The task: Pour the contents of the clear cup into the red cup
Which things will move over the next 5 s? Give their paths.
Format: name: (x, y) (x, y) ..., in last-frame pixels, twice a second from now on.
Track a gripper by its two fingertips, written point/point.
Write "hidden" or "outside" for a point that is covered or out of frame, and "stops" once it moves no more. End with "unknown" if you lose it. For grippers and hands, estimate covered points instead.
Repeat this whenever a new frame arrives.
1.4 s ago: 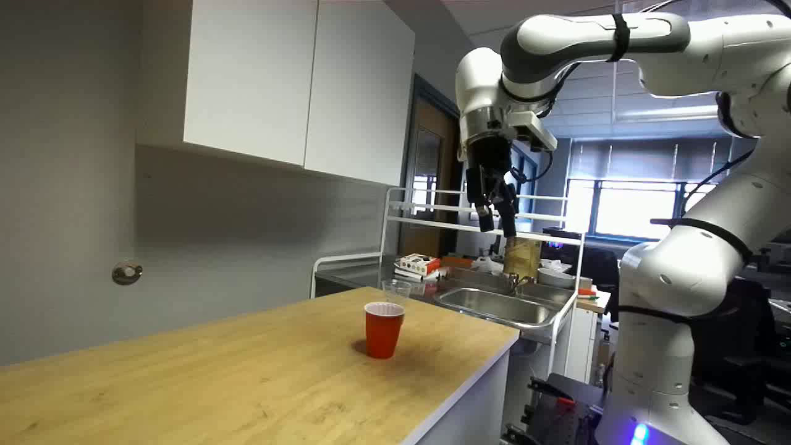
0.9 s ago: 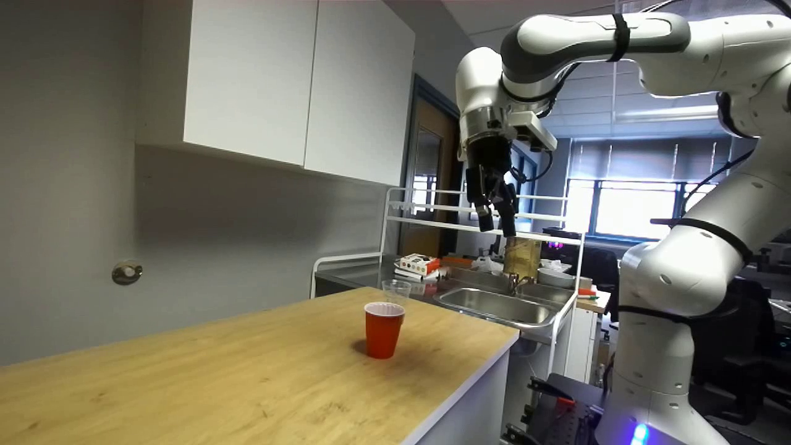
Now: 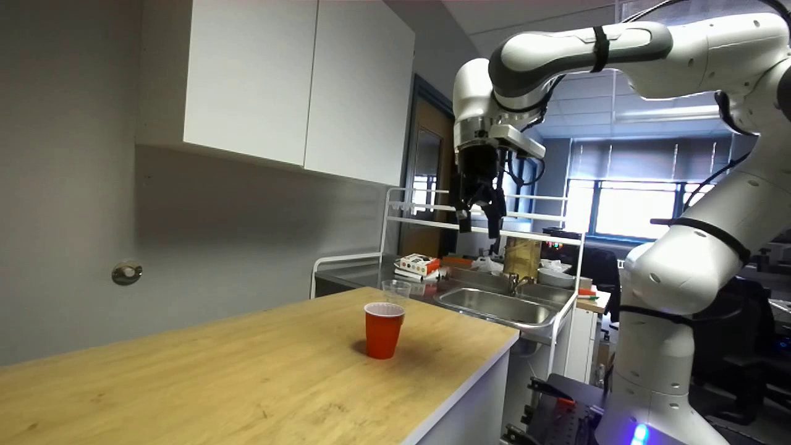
clear plastic cup: (395, 297) (395, 297) (395, 297) (395, 297) (395, 297) (395, 297) (397, 295) (399, 291) (401, 287) (426, 278) (436, 275)
gripper: (494, 237)/(468, 233) (460, 238)/(428, 233) (444, 242)/(414, 235) (434, 255)/(406, 250) (428, 277)/(401, 274) (426, 293)/(399, 291) (416, 296)/(404, 296) (405, 292)/(404, 291) (405, 281)/(404, 281) (438, 267)/(437, 267) (456, 257)/(455, 258)

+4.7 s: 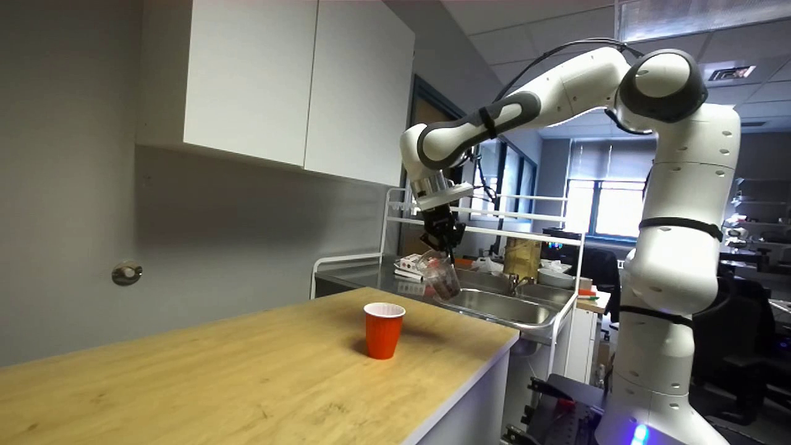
clear plastic cup: (439, 274) (434, 276) (413, 282) (404, 278) (400, 270) (399, 262) (397, 258) (395, 264) stops
gripper: (452, 261)/(450, 261) (448, 261)/(446, 261) (426, 271)/(425, 272) (415, 267)/(413, 268) (412, 262)/(411, 263) (415, 252)/(413, 253) (416, 240)/(415, 241) (417, 235)/(415, 235) (417, 231)/(416, 232) stops

